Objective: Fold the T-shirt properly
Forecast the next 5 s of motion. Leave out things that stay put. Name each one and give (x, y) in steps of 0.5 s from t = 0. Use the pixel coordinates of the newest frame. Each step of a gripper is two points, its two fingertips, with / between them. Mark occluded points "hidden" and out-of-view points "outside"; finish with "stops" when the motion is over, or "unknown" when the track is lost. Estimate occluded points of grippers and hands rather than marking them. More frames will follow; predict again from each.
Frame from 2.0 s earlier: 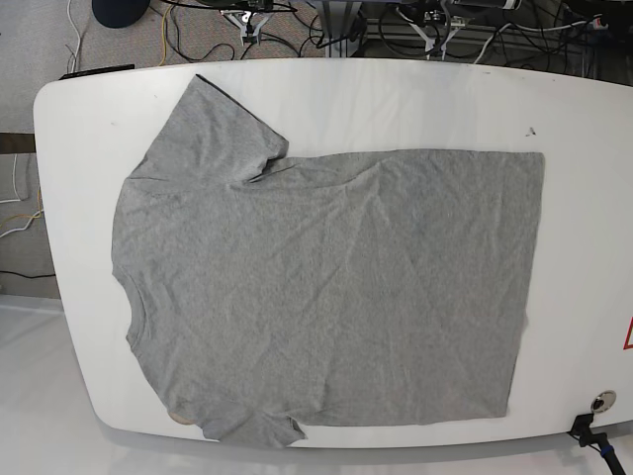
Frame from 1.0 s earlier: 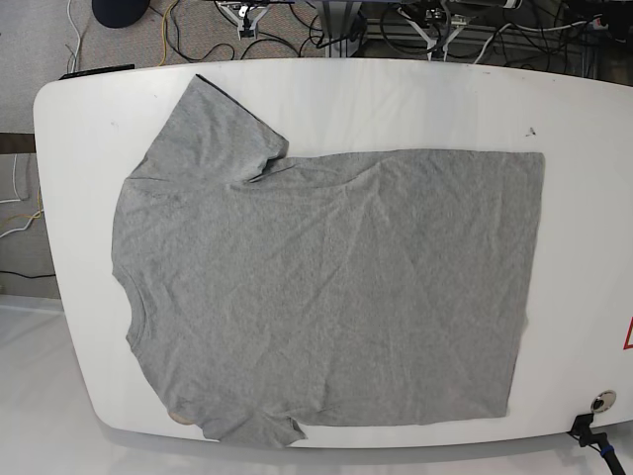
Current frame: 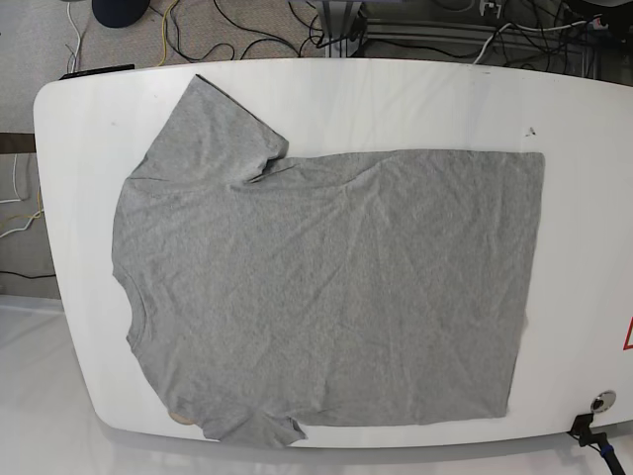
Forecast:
robot's left gripper: outside outside (478, 54)/(478, 54) (505, 115)/(505, 114) (524, 157)/(523, 157) (537, 153)/(523, 150) (552, 145)/(530, 140) (550, 146)/(528, 141) stops
robot's right gripper: outside outside (133, 11)/(132, 11) (137, 77)/(136, 77) (144, 98)/(143, 98) (128, 136)/(117, 134) (132, 155)/(120, 154) (133, 149)/(122, 146) (143, 136)/(133, 132) (160, 131)/(151, 127) (167, 133)/(157, 129)

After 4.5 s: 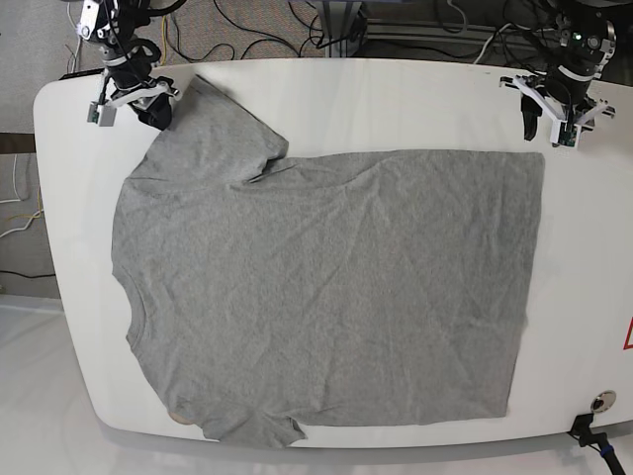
robot's left gripper: (551, 148)/(528, 143) (549, 149)/(527, 144) (549, 147)/(526, 142) (546, 144)/(523, 139) (543, 152)/(518, 150) (535, 172)/(510, 169) (536, 178)/(511, 176) (534, 182)/(509, 180) (520, 179)/(510, 178) (525, 179)/(505, 178) (547, 172)/(530, 173)
robot's right gripper: (160, 131)/(151, 127) (167, 133)/(157, 129) (186, 131)/(177, 128) (213, 129)/(206, 128) (212, 128)/(212, 127) (213, 129)/(212, 129) (213, 129)/(212, 129) (213, 130)/(212, 130) (218, 130)/(218, 130) (218, 130)/(217, 130) (208, 125)/(208, 125)

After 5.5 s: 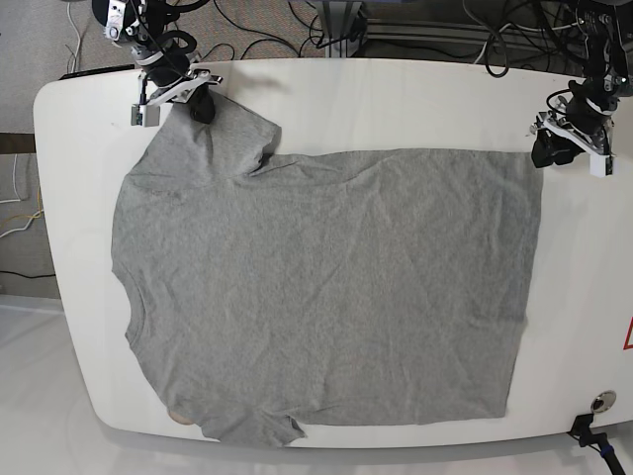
grey T-shirt: (315, 275) (315, 275) (315, 275) (315, 275) (315, 275) (315, 275) (315, 275) (315, 275) (315, 275) (316, 266) (321, 243)
robot's left gripper: (556, 168)/(538, 170) (532, 162)/(512, 163) (527, 162)/(509, 164) (516, 160)/(505, 160) (510, 159)/(500, 159) (554, 170)/(534, 173) (558, 167)/(538, 171) (526, 179)/(506, 183) (509, 180)/(509, 180) (507, 161)/(507, 161) (504, 114)/(504, 114)
robot's right gripper: (202, 122)/(201, 122) (202, 122)/(202, 122) (202, 122)/(201, 122) (202, 124)/(202, 124) (206, 126)/(205, 126) (206, 126)/(205, 126) (206, 126)/(205, 126) (205, 126)/(205, 126) (205, 126)/(205, 126) (205, 118)/(204, 118) (191, 97)/(190, 97)

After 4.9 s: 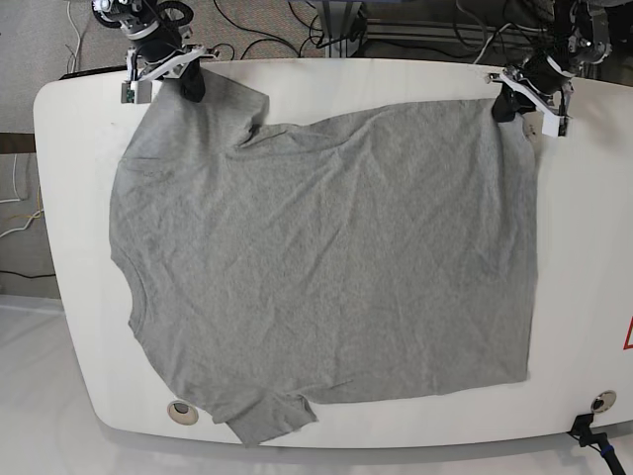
grey T-shirt: (319, 246) (327, 229) (328, 255) (329, 275) (329, 278) stops
robot's left gripper: (498, 121)/(498, 121) (524, 114)/(523, 114) (533, 209)/(533, 209) (540, 237)/(540, 237) (539, 244)/(539, 244) (523, 247)/(523, 247) (543, 242)/(515, 246) (553, 240)/(519, 233) (564, 221)/(531, 216) (562, 211)/(530, 206) (580, 193)/(549, 193)
robot's right gripper: (196, 103)/(195, 103) (189, 83)/(188, 83) (174, 170)/(174, 170) (179, 221)/(179, 221) (180, 254)/(180, 254) (182, 269)/(181, 269) (187, 262)/(157, 266) (128, 201)/(98, 206) (130, 182)/(103, 184) (142, 187)/(115, 189) (134, 188)/(132, 188)

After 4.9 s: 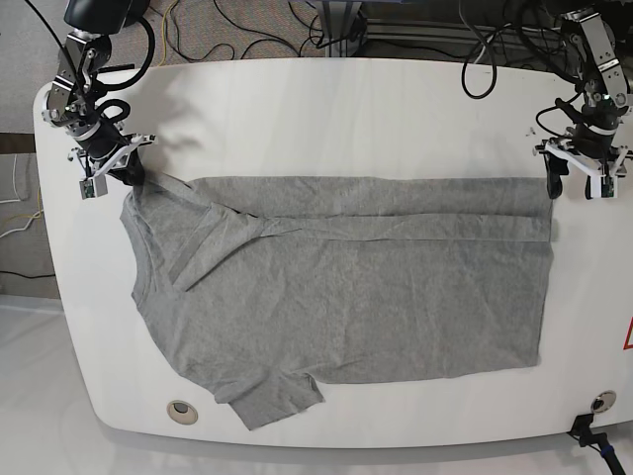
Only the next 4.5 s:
grey T-shirt: (329, 281) (329, 281) (329, 281) (331, 277) (335, 244) (340, 211) (344, 197) stops
robot's left gripper: (582, 203)/(550, 202) (574, 197)/(545, 199) (546, 201)/(528, 201) (536, 194)/(535, 194) (545, 143)/(543, 143) (558, 106)/(557, 106) (561, 102)/(559, 102) (571, 109)/(557, 107) (593, 128)/(578, 122) (568, 180)/(551, 175)
robot's right gripper: (136, 188)/(130, 189) (140, 188)/(138, 188) (140, 188)/(139, 188) (141, 185)/(139, 185) (149, 129)/(147, 129) (140, 88)/(139, 89) (140, 85)/(139, 85) (150, 89)/(132, 94) (135, 99)/(110, 108) (161, 145)/(135, 155)

